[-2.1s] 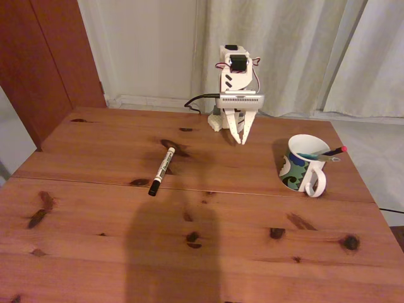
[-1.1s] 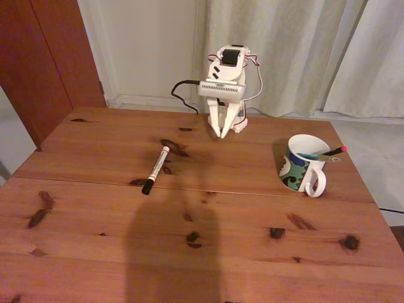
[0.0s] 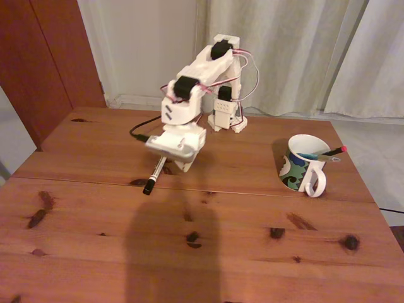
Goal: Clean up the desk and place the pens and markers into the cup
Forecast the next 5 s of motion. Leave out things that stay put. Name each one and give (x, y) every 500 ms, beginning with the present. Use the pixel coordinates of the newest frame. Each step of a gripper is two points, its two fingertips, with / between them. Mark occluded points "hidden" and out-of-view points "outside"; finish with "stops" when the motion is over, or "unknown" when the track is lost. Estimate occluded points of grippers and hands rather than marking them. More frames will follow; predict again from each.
white marker with black cap: (157, 170) (157, 171) (158, 171) (158, 171) (158, 171) (158, 171) (159, 171) (161, 171) (163, 172) (193, 139) (261, 105)
gripper: (186, 172)/(185, 172) (167, 168)/(167, 168) (164, 164)/(163, 164) (164, 164)/(160, 163) (164, 165)/(155, 161) (173, 164)/(164, 161) (171, 166)/(163, 163) (170, 168)/(163, 165) (170, 167)/(167, 166) (193, 149)/(189, 148) (272, 119)/(267, 120)

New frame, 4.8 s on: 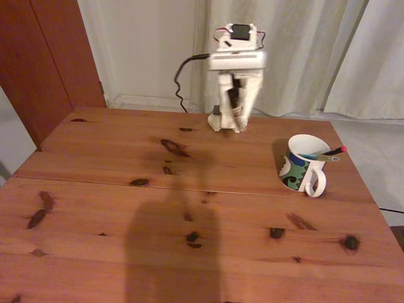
white marker with black cap: (236, 105) (299, 104) (324, 107) (332, 110) (320, 136) (318, 138) (312, 157) stops
gripper: (243, 125)/(238, 126) (299, 118)/(295, 120) (323, 117)/(319, 119) (337, 119)/(333, 122) (323, 143)/(320, 145) (319, 145)/(315, 147) (317, 147)/(310, 150) (301, 134)/(301, 134) (243, 144)/(242, 144) (226, 150)/(226, 150) (226, 150)/(226, 150)

